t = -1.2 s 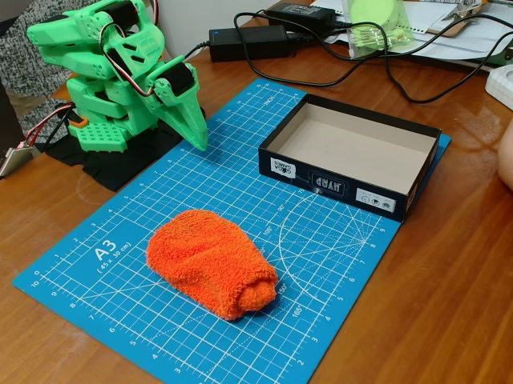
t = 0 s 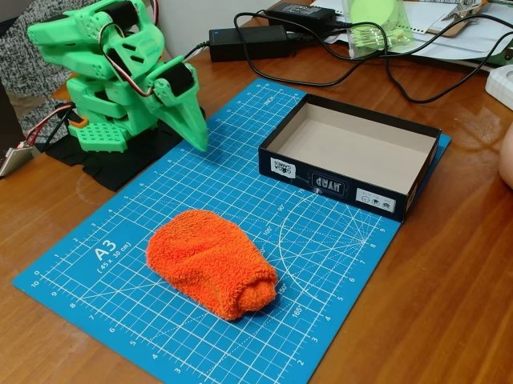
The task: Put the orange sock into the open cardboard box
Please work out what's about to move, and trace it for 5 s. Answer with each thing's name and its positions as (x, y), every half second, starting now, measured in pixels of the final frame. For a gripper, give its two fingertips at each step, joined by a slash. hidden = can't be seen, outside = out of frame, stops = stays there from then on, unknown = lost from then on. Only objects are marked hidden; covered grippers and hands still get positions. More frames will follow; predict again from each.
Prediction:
orange sock: (212, 264) (212, 264) (212, 264) (215, 264) (228, 266) (231, 283) (240, 261) (291, 189) (330, 138) (332, 123) (334, 109)
gripper: (205, 149)/(205, 149) (217, 179)/(217, 179) (175, 236)/(211, 216) (188, 292)/(230, 264) (197, 298)/(244, 270) (207, 318)/(228, 306) (221, 299)/(224, 296) (284, 201)/(287, 199) (360, 134)/(362, 132) (316, 120)/(317, 118) (337, 127)/(338, 125)

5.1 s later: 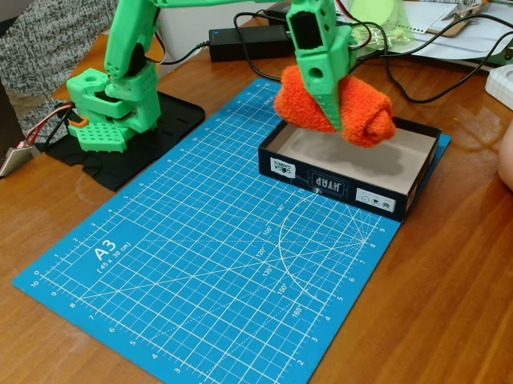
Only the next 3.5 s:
orange sock: (334, 106) (341, 127) (342, 144) stops
gripper: (341, 128)/(342, 125) (344, 143)/(354, 127) (355, 129)/(370, 109) outside (259, 67)/(259, 67) (218, 145)/(218, 145) (214, 148)/(214, 148) (214, 148)/(214, 148)

